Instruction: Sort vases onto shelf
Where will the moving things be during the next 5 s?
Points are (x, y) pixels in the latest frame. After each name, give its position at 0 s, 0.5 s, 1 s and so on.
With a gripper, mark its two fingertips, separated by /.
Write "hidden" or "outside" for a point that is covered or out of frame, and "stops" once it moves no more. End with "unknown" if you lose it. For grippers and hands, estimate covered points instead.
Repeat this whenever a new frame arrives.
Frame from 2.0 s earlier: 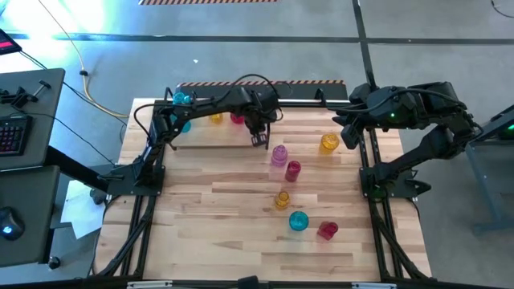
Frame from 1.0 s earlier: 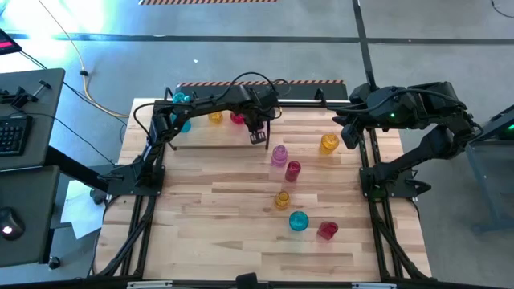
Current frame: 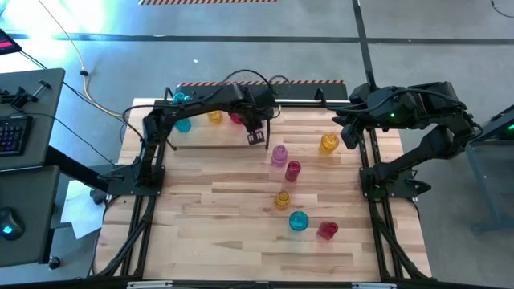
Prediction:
robot's left gripper: (257, 127)/(257, 127) (234, 115)/(234, 115) (192, 113)/(192, 113) (186, 123)/(186, 123) (197, 134)/(197, 134) (201, 122)/(201, 122) (173, 119)/(173, 119) (165, 119)/(165, 119) stops
robot's right gripper: (333, 119)/(336, 115) (315, 116)/(318, 111) (274, 129)/(278, 126) (270, 149)/(274, 146) (284, 143)/(288, 141) (281, 146)/(284, 143) (276, 145)/(279, 142) (281, 148)/(284, 145) (278, 150)/(283, 146) (281, 147)/(285, 142) (281, 142)/(286, 137)

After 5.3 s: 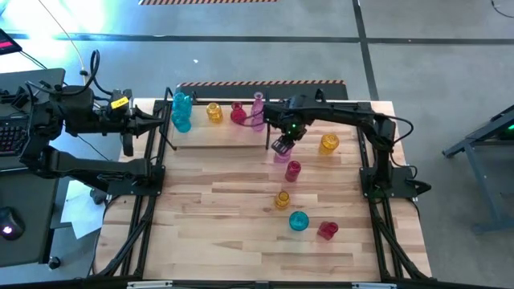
pink ribbed glass vase: (283, 153) (278, 153) (280, 155) (280, 156) (278, 157) (275, 156) (270, 153) (261, 148) (252, 142) (253, 139) (254, 135)
robot's right gripper: (288, 146)/(293, 141) (282, 148)/(287, 143) (282, 146)/(287, 142) (281, 148)/(286, 144) (283, 151)/(286, 148) (285, 154)/(285, 154) (267, 146)/(267, 146) (251, 141)/(251, 141) (259, 136)/(259, 136) (257, 138)/(257, 138) (259, 130)/(259, 130)

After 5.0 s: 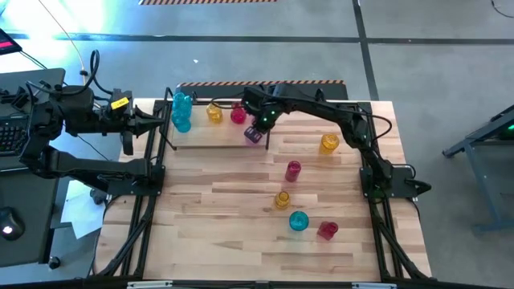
robot's right gripper: (259, 130)/(259, 130) (260, 130)/(261, 129) (259, 130)/(260, 129) (258, 128)/(259, 126) (259, 124)/(261, 122) (257, 123)/(258, 122) (258, 123)/(260, 121) (259, 117)/(260, 115) (244, 134)/(245, 133) (248, 142)/(248, 142) (250, 154)/(250, 154)

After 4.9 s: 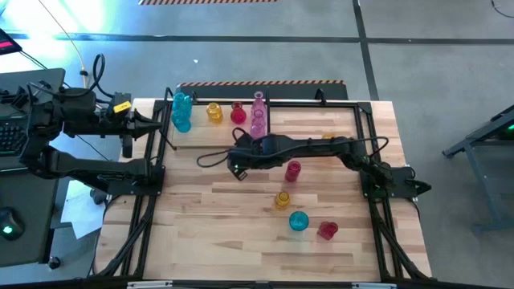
robot's left gripper: (163, 125)/(163, 125) (157, 125)/(157, 125) (157, 121)/(157, 121) (146, 126)/(146, 126) (122, 115)/(122, 115) (95, 123)/(95, 123) (76, 127)/(76, 127) stops
robot's right gripper: (249, 154)/(249, 154) (251, 160)/(251, 160) (254, 153)/(254, 153) (254, 162)/(254, 162) (240, 159)/(240, 159) (239, 153)/(239, 153) (238, 147)/(238, 147) (252, 145)/(252, 145) (253, 139)/(253, 139) stops

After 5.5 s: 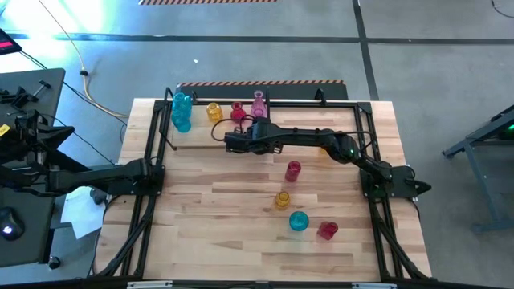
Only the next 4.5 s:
robot's left gripper: (76, 127)/(76, 127) (76, 127)/(76, 127) (77, 128)/(77, 128) (83, 131)/(83, 131) (148, 123)/(148, 123) (204, 133)/(204, 133) (217, 140)/(217, 140) stops
robot's right gripper: (257, 136)/(257, 136) (258, 136)/(258, 136) (257, 140)/(257, 140) (240, 143)/(240, 143) (276, 135)/(276, 135) (282, 149)/(282, 149) (300, 204)/(301, 203) (299, 223)/(306, 215) (301, 223)/(306, 217) (295, 220)/(300, 214)

